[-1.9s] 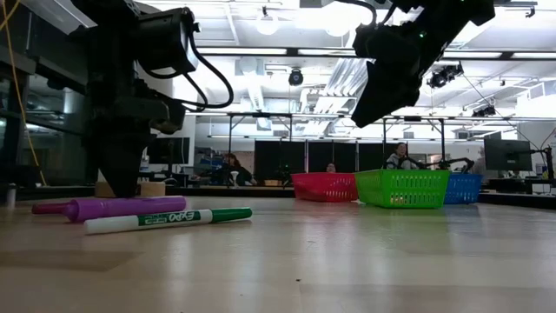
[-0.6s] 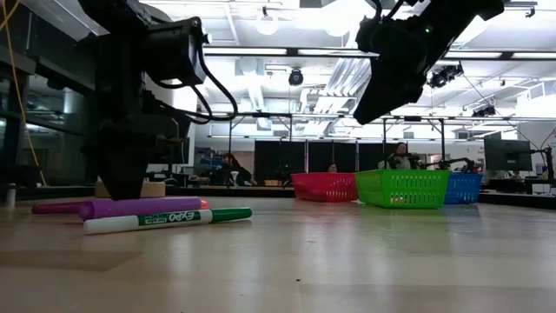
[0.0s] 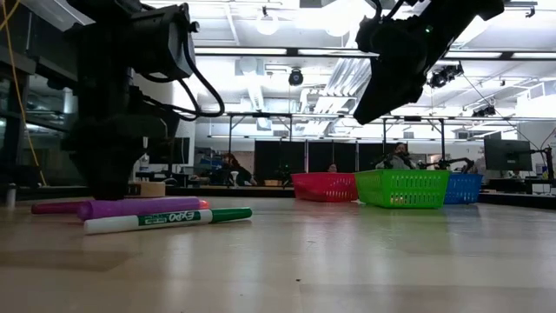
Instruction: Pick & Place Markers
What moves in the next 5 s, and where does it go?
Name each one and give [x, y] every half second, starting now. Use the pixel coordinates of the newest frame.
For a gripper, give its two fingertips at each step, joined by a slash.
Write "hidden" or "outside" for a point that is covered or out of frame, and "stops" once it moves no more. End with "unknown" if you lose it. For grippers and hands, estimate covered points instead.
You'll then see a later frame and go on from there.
white marker with magenta cap: [95, 207] [93, 207] [92, 207] [92, 207] [113, 200] [159, 185] [229, 153] [286, 101] stops
robot's left gripper: [76, 219]/[84, 221] [79, 221]/[83, 222] [84, 221]/[86, 221] [92, 220]/[93, 220] [129, 198]/[130, 198] [155, 188]/[155, 188] [237, 154]/[237, 153] [289, 99]/[289, 99] stops
robot's right gripper: [353, 119]/[358, 123] [353, 119]/[358, 123] [353, 119]/[358, 123] [353, 119]/[358, 123] [356, 122]/[360, 125] [351, 136]/[357, 136] [357, 132]/[361, 136] [340, 102]/[341, 109] [329, 65]/[327, 77] [306, 64]/[305, 76] [276, 72]/[277, 80]

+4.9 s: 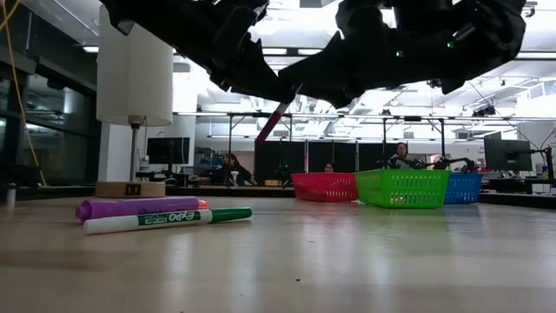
white marker with magenta cap: [288, 99] [286, 102] [287, 103] [287, 103] [294, 114] [311, 123] [366, 116] [385, 156] [388, 159] hidden hidden
robot's left gripper: [289, 98]/[290, 98] [287, 102]/[287, 102] [287, 102]/[287, 102] [286, 102]/[288, 101] [269, 119]/[272, 120] [256, 127]/[259, 129] [250, 133]/[252, 134] stops
robot's right gripper: [276, 71]/[277, 80] [277, 77]/[278, 83] [278, 83]/[278, 84] [278, 82]/[278, 84] [279, 90]/[280, 91] [296, 111]/[297, 112] [356, 113]/[358, 112] [402, 140]/[404, 140] [406, 138]/[408, 138] [410, 148]/[413, 148] [410, 151]/[418, 149]

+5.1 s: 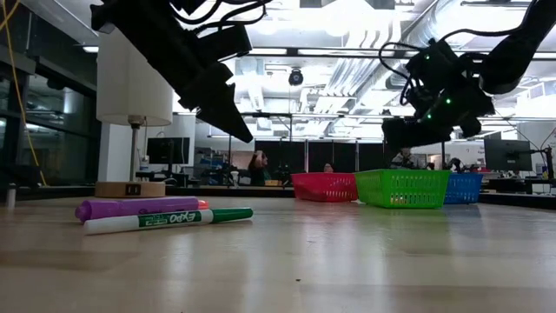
robot's left gripper: [247, 136]/[250, 137] [231, 148]/[234, 149] [211, 164]/[214, 161] [207, 135]/[213, 128] [193, 160]/[200, 156] [185, 173]/[191, 173] [196, 173]/[203, 171] [196, 193]/[203, 192] [200, 195]/[208, 194] [201, 207]/[208, 205] [201, 206]/[204, 206]
robot's right gripper: [408, 148]/[416, 146] [369, 124]/[375, 124] [354, 107]/[359, 109] [354, 112]/[358, 114] [356, 120]/[360, 122] [360, 127]/[363, 129] [361, 129]/[364, 131] [363, 133]/[366, 135] [365, 133]/[367, 135] [368, 129]/[369, 131] [369, 129]/[370, 131]

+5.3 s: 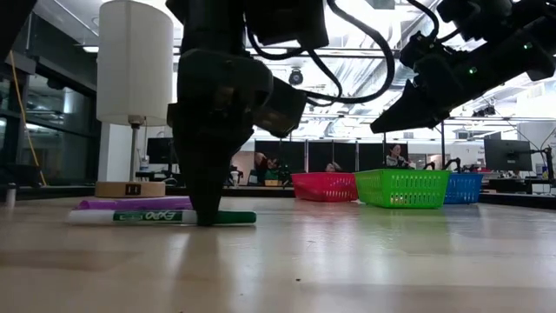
green Expo marker: [162, 217] [196, 196] [230, 175] [282, 111] [313, 82] [336, 55] [346, 48] [352, 46] [351, 55] [351, 61] [349, 77]
robot's left gripper: [199, 225]/[201, 225] [207, 224]/[208, 224] [257, 180]/[257, 180] [299, 106]/[300, 106] [329, 75]/[330, 75] [349, 46]/[350, 45] [359, 36]/[361, 36] [364, 34]/[365, 34] [362, 35]/[365, 34] [321, 43]/[325, 45] [256, 51]/[258, 57]
robot's right gripper: [369, 129]/[370, 131] [370, 129]/[370, 132] [375, 126]/[375, 129] [356, 143]/[356, 143] [328, 134]/[328, 135] [327, 91]/[326, 93] [327, 67]/[327, 69] [319, 38]/[318, 42] [316, 50]/[316, 51] [315, 66]/[315, 67] [320, 86]/[320, 87]

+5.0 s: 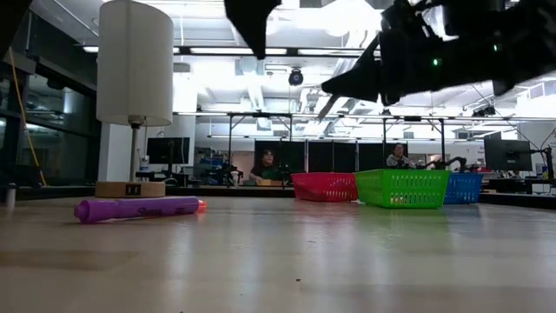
green Expo marker: [349, 77] [378, 76] [394, 76] [410, 106] [426, 140] [439, 161] [445, 177] hidden hidden hidden hidden
robot's left gripper: [256, 51]/[258, 57] [240, 67]/[243, 76] [254, 97]/[255, 96] [254, 114]/[254, 110] [250, 115]/[248, 110] [248, 119]/[245, 113] [248, 119]/[245, 113] [248, 119]/[245, 113] [247, 120]/[245, 113] [243, 125]/[241, 119] [239, 132]/[236, 127]
robot's right gripper: [320, 86]/[320, 87] [359, 93]/[360, 94] [384, 90]/[385, 90] [405, 127]/[406, 127] [427, 149]/[428, 149] [447, 170]/[448, 170] [449, 183]/[450, 182] [451, 182]/[453, 181] [441, 158]/[443, 157] [422, 135]/[425, 136] [413, 130]/[415, 130]

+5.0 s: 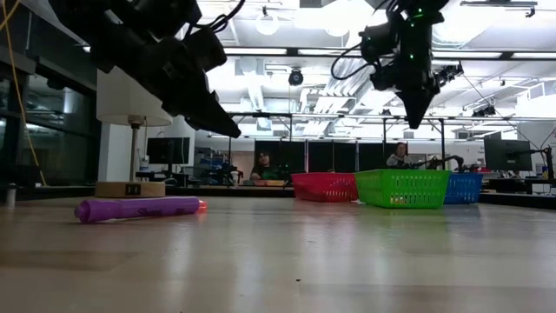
purple highlighter: [137, 209] [137, 209] [137, 209] [137, 209] [137, 209] [137, 209] [137, 209] [130, 209] [112, 208] [88, 208] [86, 208]
robot's left gripper: [239, 132]/[236, 127] [217, 158]/[217, 154] [195, 150]/[197, 147] [160, 147]/[165, 142] [165, 172]/[171, 169] [188, 169]/[195, 167] [199, 181]/[208, 180] [187, 200]/[199, 202] [167, 201]/[174, 206] [173, 199]/[162, 207] [167, 205]/[146, 212]
robot's right gripper: [413, 130]/[415, 130] [409, 126]/[410, 126] [390, 120]/[390, 120] [386, 112]/[386, 112] [398, 123]/[397, 123] [392, 138]/[391, 138] [388, 137]/[388, 137] stops

